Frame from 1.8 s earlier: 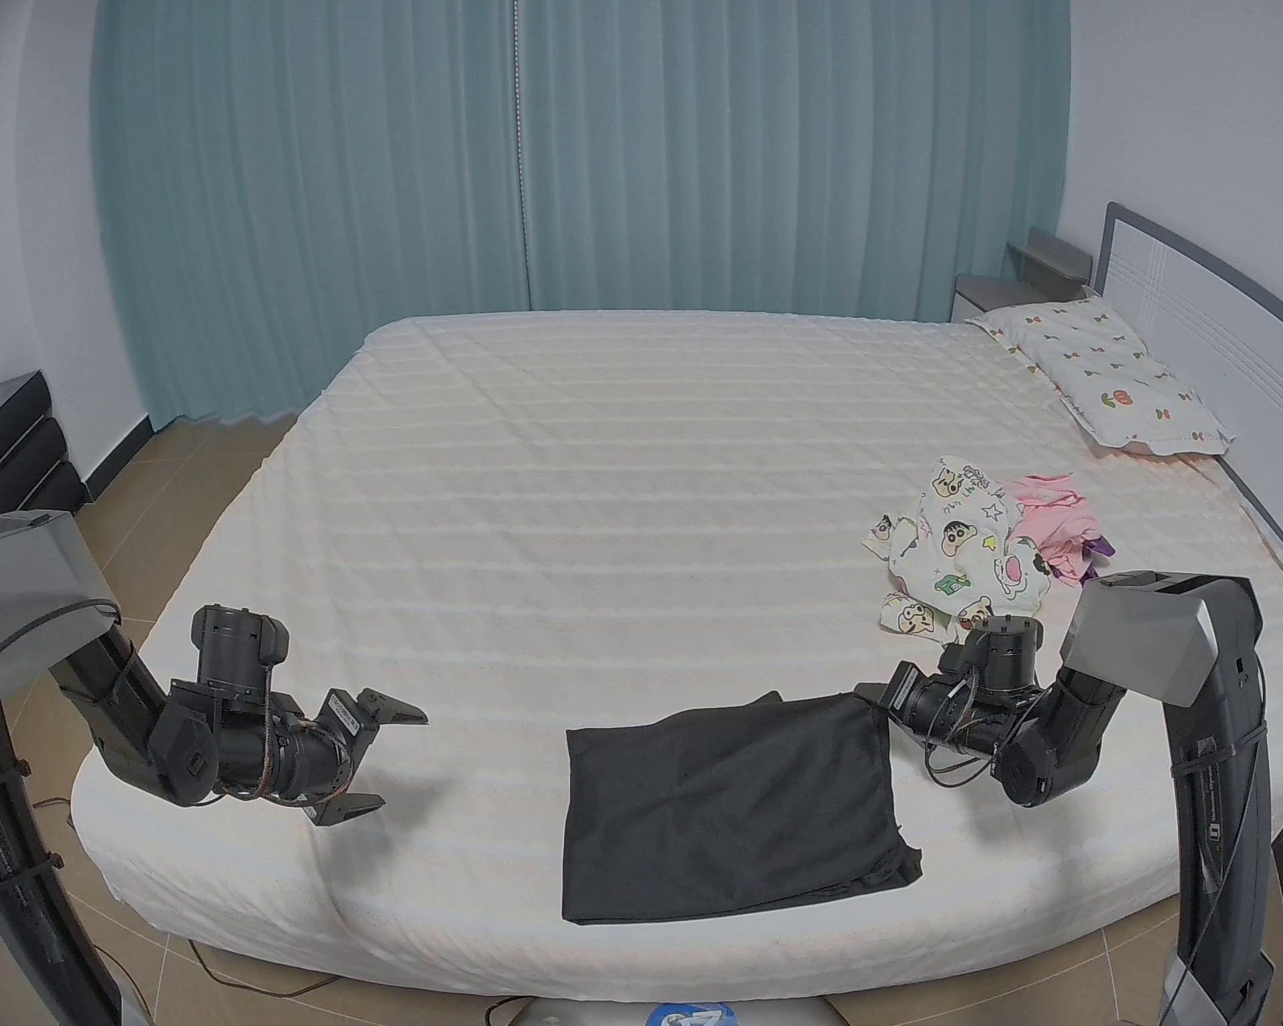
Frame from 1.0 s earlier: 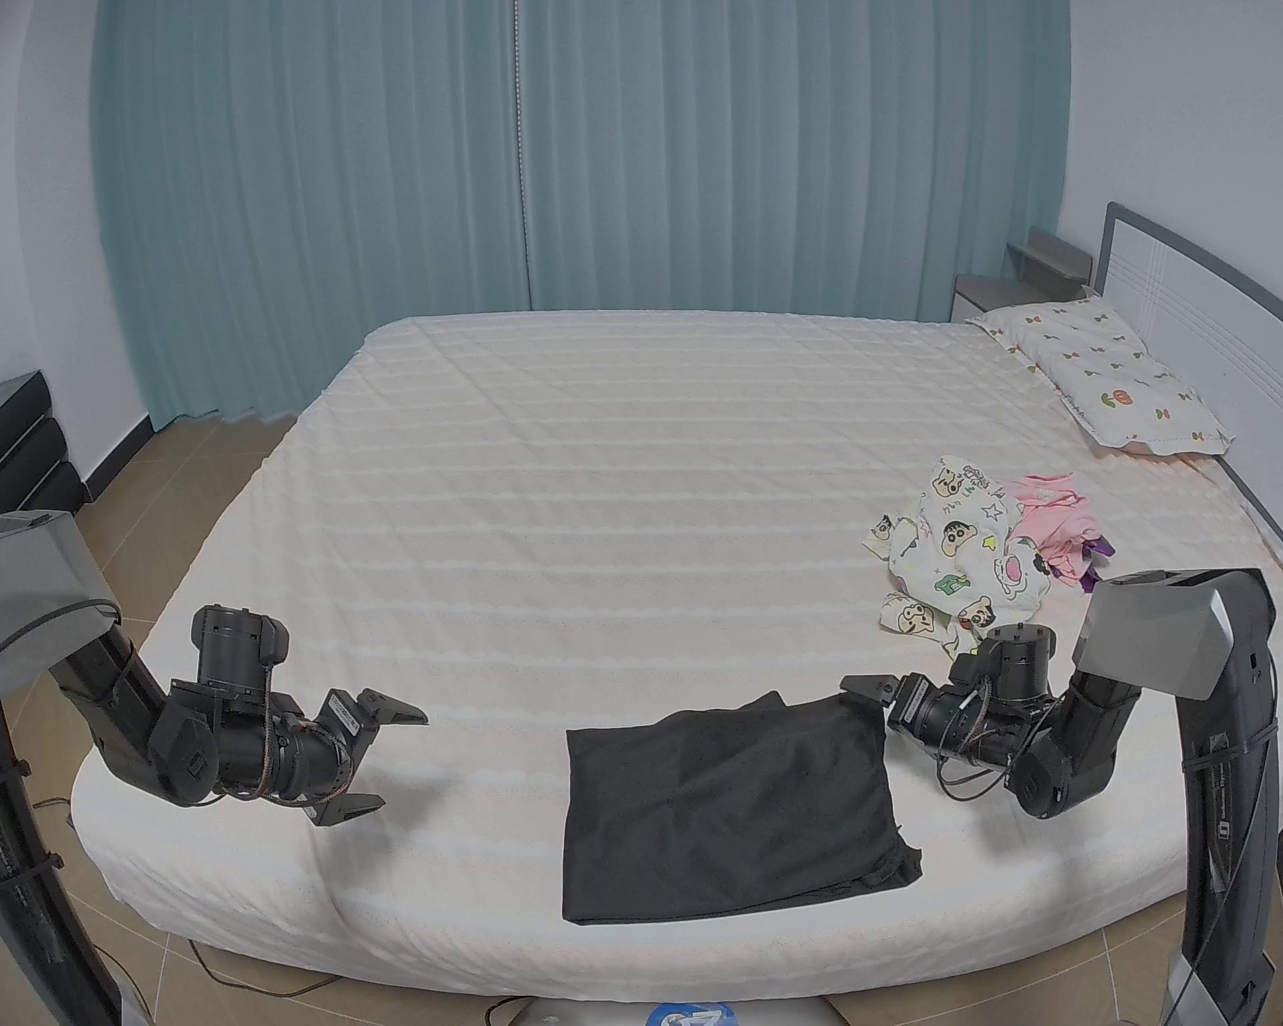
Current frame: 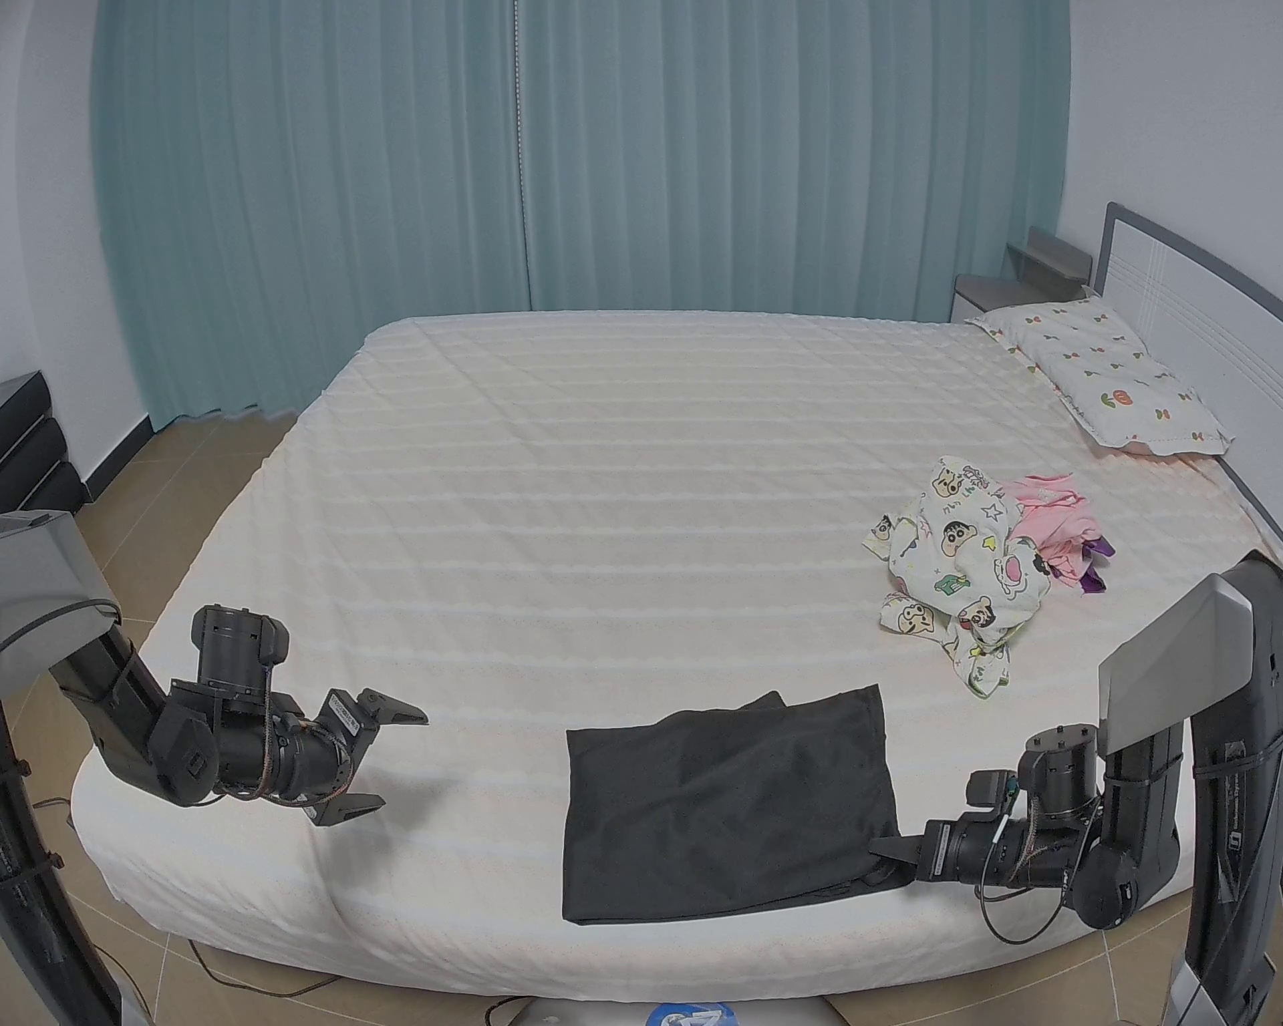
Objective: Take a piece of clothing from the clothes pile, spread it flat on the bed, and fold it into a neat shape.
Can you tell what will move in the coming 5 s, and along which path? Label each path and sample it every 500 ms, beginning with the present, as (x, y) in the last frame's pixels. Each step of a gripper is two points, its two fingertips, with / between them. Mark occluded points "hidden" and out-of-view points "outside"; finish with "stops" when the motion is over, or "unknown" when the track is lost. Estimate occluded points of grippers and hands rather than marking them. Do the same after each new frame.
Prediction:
black garment: (730, 812) (733, 812) (734, 812) (734, 812) (732, 812) (733, 812) (737, 803) (740, 792) (744, 782) (748, 776) (750, 789)
robot's right gripper: (878, 842)/(882, 842) (889, 858)/(895, 858) (874, 802)/(928, 806) (836, 761)/(888, 765) (800, 769)/(851, 770) (798, 774)/(814, 773) (817, 771)/(822, 770) (828, 762)/(832, 762) (831, 745)/(836, 745) (829, 727)/(834, 727) (827, 728)/(832, 728)

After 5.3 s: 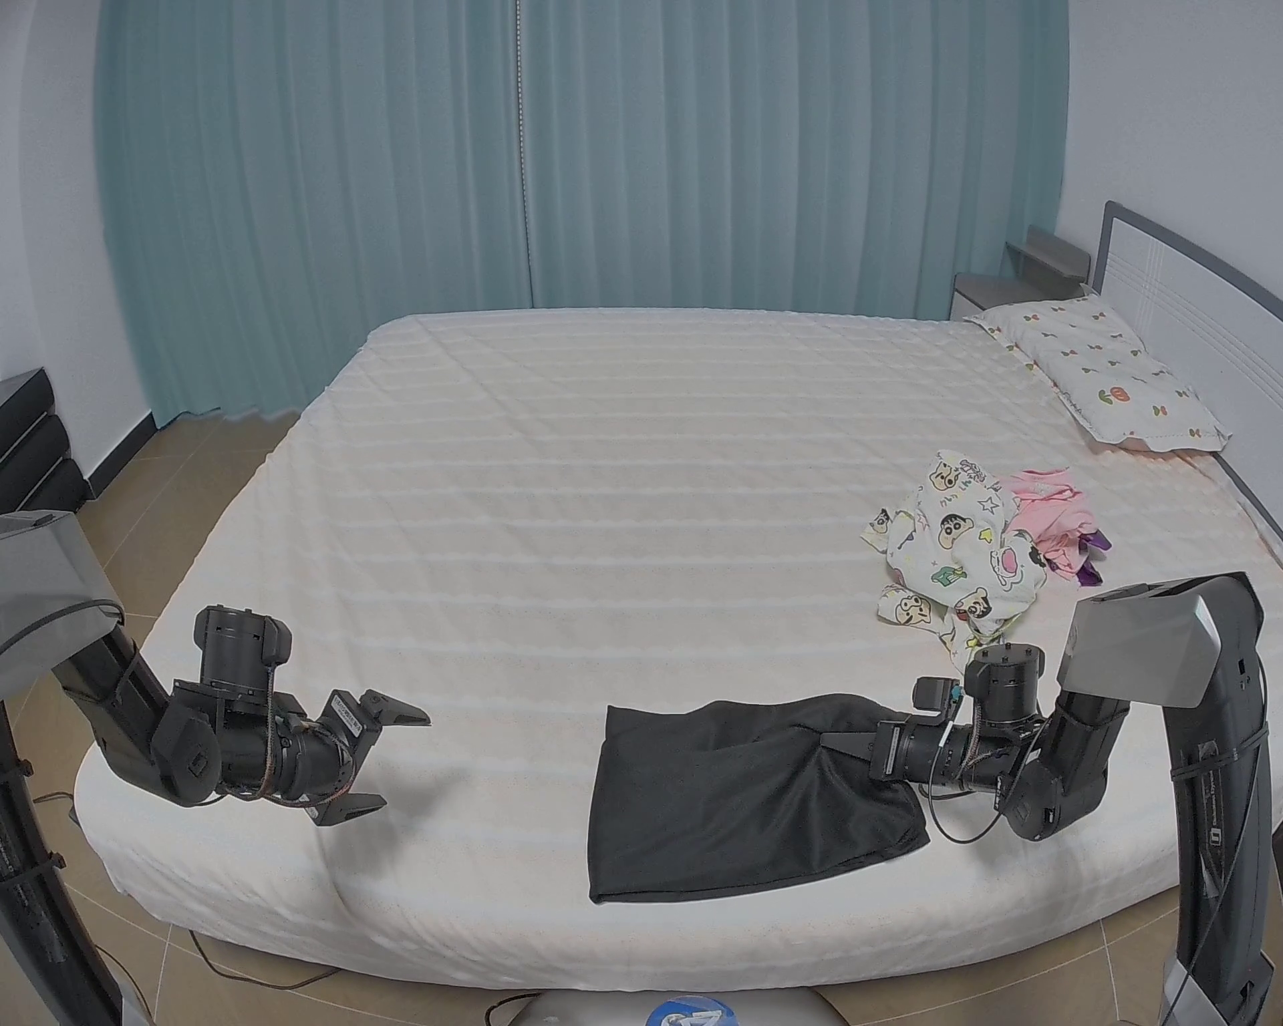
black garment: (752, 798) (750, 796) (750, 794) (768, 794) (786, 794) (776, 795) (756, 797) (720, 802) (685, 807) (692, 808) (705, 816)
robot's right gripper: (827, 731)/(831, 732) (834, 734)/(839, 734) (847, 739)/(852, 739) (862, 739)/(867, 740) (880, 743)/(884, 744) (881, 740)/(885, 741) (855, 730)/(899, 736) (840, 718)/(883, 737) (810, 722)/(854, 747) (815, 716)/(860, 746) (833, 718)/(860, 737)

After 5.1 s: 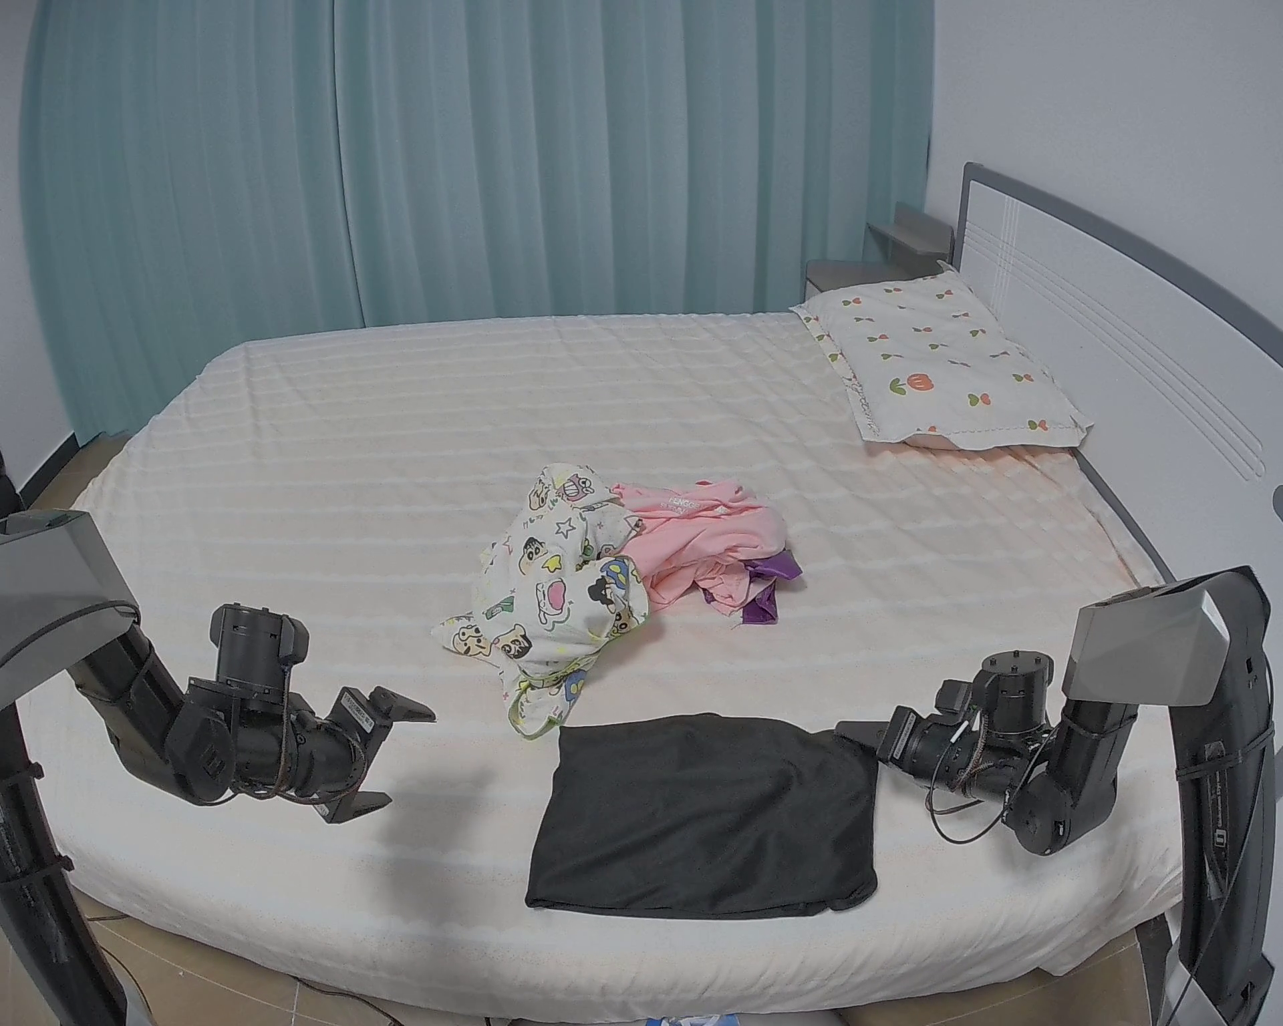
robot's right gripper: (848, 722)/(858, 729) (872, 713)/(875, 715) (860, 714)/(905, 745) (853, 822)/(906, 845) (863, 852)/(876, 856) (882, 871)/(885, 872) (892, 881)/(898, 882) (870, 796)/(922, 818) (845, 716)/(892, 746) (878, 722)/(880, 724) (882, 713)/(900, 728)

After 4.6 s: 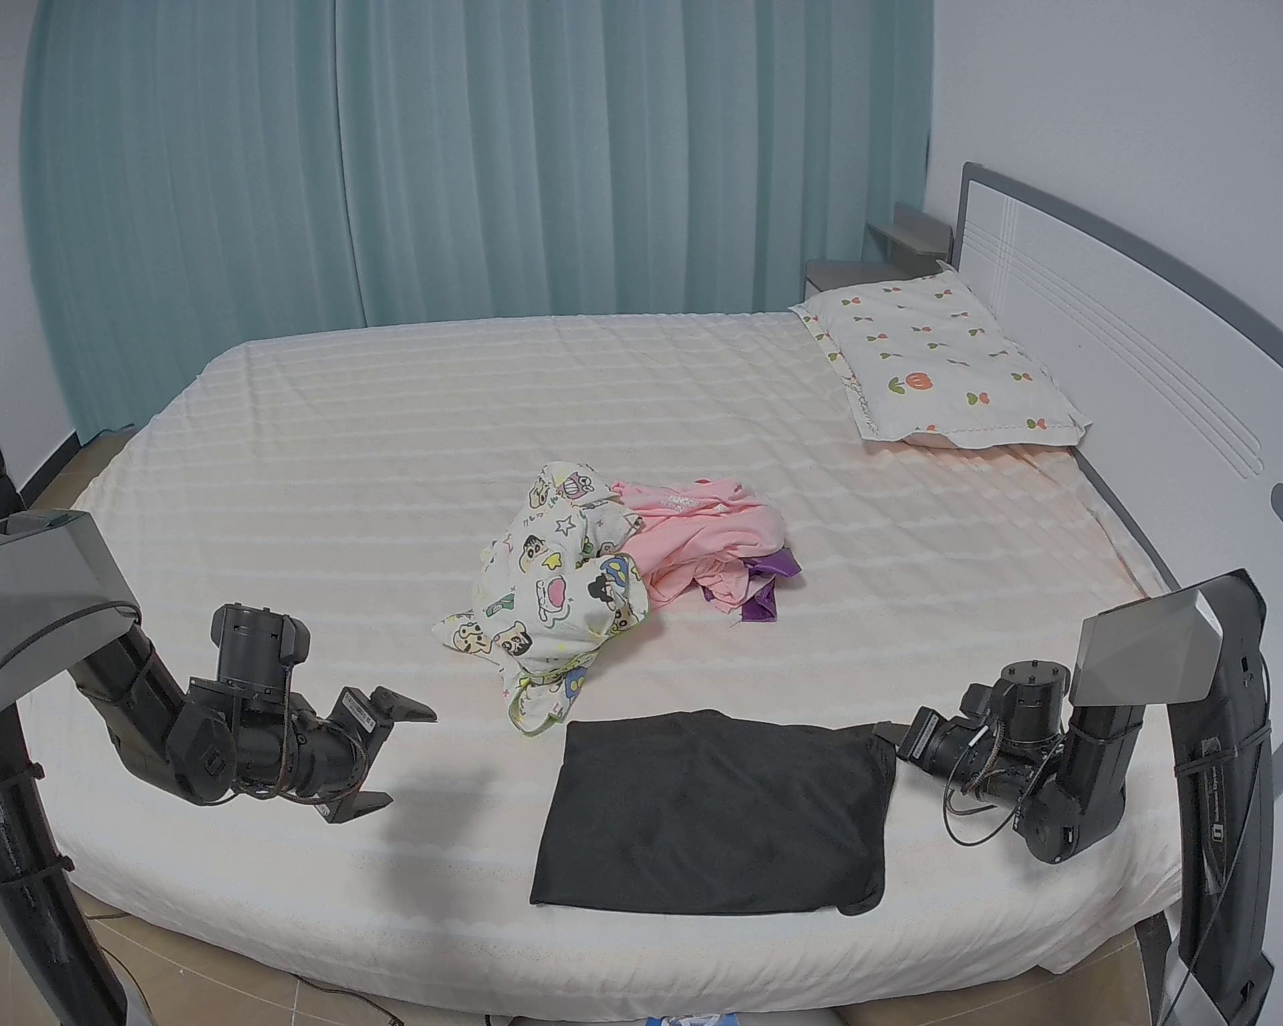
robot's left gripper: (392, 796)/(435, 717) (392, 796)/(435, 717) (386, 770)/(426, 690) (303, 647)/(342, 564) (173, 641)/(195, 556) (99, 754)/(105, 719) (69, 838)/(95, 866) (63, 844)/(135, 879) (69, 845)/(155, 895) (101, 866)/(195, 936) (62, 855)/(153, 903)
robot's right gripper: (883, 721)/(885, 723) (874, 700)/(911, 729) (918, 646)/(960, 686) (1021, 608)/(1063, 637) (1102, 638)/(1141, 645) (1150, 721)/(1184, 709) (1152, 861)/(1208, 807) (1174, 904)/(1246, 839) (1208, 870)/(1280, 822) (1194, 878)/(1269, 821) (1201, 869)/(1271, 817)

